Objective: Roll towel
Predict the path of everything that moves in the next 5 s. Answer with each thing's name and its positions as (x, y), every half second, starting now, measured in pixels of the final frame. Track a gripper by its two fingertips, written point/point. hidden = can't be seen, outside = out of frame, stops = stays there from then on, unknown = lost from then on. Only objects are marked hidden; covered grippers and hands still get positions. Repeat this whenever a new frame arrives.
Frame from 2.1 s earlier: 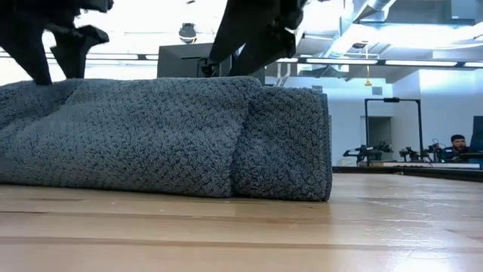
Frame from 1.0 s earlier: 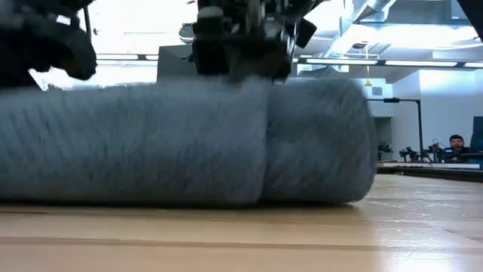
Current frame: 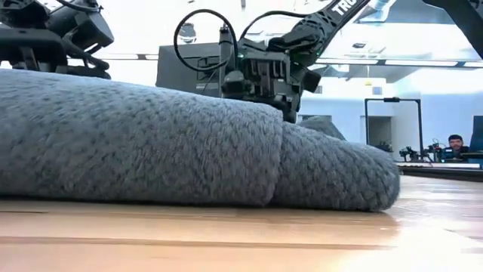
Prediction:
grey towel: (174, 145) (162, 145) (143, 146) (135, 146) (134, 146) (119, 147) (127, 151) (119, 150) stops
robot's left gripper: (39, 157)/(38, 155) (56, 130)/(53, 122) (79, 109)/(77, 105) (33, 136)/(33, 133) (34, 135)/(33, 132) (43, 85)/(42, 81) (70, 75)/(70, 68) (6, 144)/(3, 139) (68, 97)/(65, 89) (48, 54)/(33, 20) outside
robot's right gripper: (250, 163)/(251, 167) (241, 121)/(245, 139) (223, 62)/(225, 74) (208, 83)/(211, 96) (135, 75)/(137, 80) (131, 136)/(131, 136) (136, 128)/(136, 128) (139, 125)/(139, 125) (176, 56)/(177, 57) (195, 44)/(193, 64) (197, 38)/(192, 60)

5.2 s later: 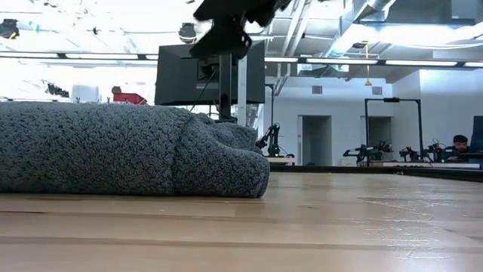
grey towel: (119, 150) (119, 150) (119, 150) (119, 152) (119, 155) (117, 153) (122, 127) (127, 100) (126, 124) (123, 140) (121, 140)
robot's left gripper: outside outside outside outside outside outside outside outside (52, 99)/(52, 99) (61, 133)/(63, 132) (59, 139)/(63, 137)
robot's right gripper: (198, 18)/(193, 51) outside/(195, 20) (139, 22)/(168, 56) (119, 104)/(149, 101) (144, 167)/(167, 150) (149, 198)/(164, 194) (114, 116)/(114, 117) outside (201, 121)/(201, 121) (210, 144)/(213, 148) (158, 42)/(163, 59)

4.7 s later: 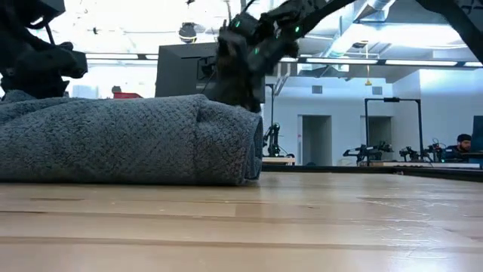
robot's left gripper: (61, 136)/(65, 134) (54, 140)/(57, 137) (60, 111)/(59, 110) (61, 83)/(60, 78) (33, 128)/(33, 126) (34, 129)/(35, 127) (37, 128)/(38, 126) (33, 128)/(34, 127) (83, 71)/(82, 66) (110, 25)/(110, 25) (120, 16)/(120, 15)
robot's right gripper: (208, 101)/(212, 111) (124, 72)/(133, 83) (130, 145)/(130, 145) (129, 144)/(129, 144) (144, 143)/(144, 143) (147, 68)/(147, 68) (141, 142)/(141, 142) (142, 131)/(142, 131) (156, 40)/(156, 40) outside (318, 23)/(318, 23)

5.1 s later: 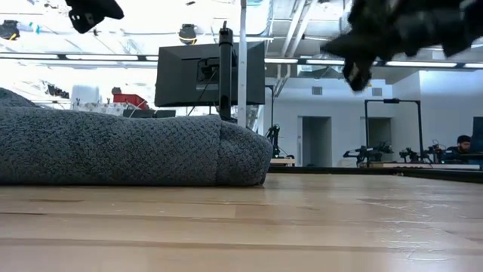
robot's left gripper: (125, 14)/(125, 13) (133, 14)/(133, 14) (134, 13)/(133, 12) (134, 13)/(134, 12) (142, 12)/(142, 11) (96, 33)/(95, 32) (103, 50)/(103, 50) (106, 54)/(105, 53) stops
robot's right gripper: (321, 45)/(321, 45) (349, 80)/(349, 80) (362, 86)/(362, 86) (371, 84)/(371, 84) stops

